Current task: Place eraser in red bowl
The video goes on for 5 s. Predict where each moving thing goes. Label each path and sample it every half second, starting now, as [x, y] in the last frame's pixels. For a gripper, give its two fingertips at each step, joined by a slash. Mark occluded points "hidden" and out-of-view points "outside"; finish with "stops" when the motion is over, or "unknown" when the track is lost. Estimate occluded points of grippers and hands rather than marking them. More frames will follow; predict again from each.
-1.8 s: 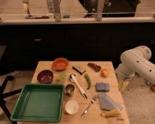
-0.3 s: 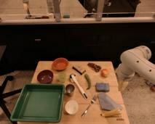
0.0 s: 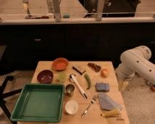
robot's right gripper: [120, 90]/[116, 73] [120, 90]/[116, 73] [118, 91]/[115, 73] [108, 89]/[108, 72] [101, 85]/[104, 70] [99, 82]/[102, 69] [96, 82]/[100, 69] [89, 81]/[94, 68] [86, 79]/[91, 67] [84, 78]/[90, 67] [80, 77]/[86, 66]

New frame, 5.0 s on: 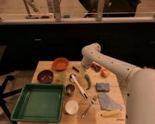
robot's right gripper: [80, 77]/[86, 66] [80, 77]/[86, 66] [81, 78]/[87, 68] [81, 78]/[88, 68] [81, 77]/[87, 67] [80, 77]/[86, 68] [79, 77]/[84, 68] [80, 75]/[82, 70] [81, 73]/[82, 72] [82, 72]/[82, 71] [82, 70]/[83, 69]

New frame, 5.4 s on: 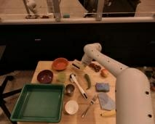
black and white eraser: [78, 65] [75, 65] [72, 64] [69, 63] [68, 62] [66, 60] [62, 61] [59, 61] stops
robot's right gripper: [82, 68]/[82, 67] [78, 67]/[78, 66] [73, 66]/[73, 65] [73, 66]/[73, 65] [72, 65]/[72, 64] [70, 62]/[70, 62] [66, 62]/[66, 62] [64, 63]/[64, 62] [62, 63]/[62, 62] [63, 63]/[63, 62] [64, 63]/[64, 62]

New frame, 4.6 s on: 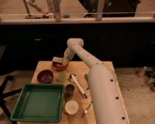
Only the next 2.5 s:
robot's right gripper: [64, 63]/[64, 62] [64, 63]/[64, 62] [64, 63]/[64, 62] [64, 63]/[64, 62] [64, 64]/[64, 61] [64, 68]/[64, 58]

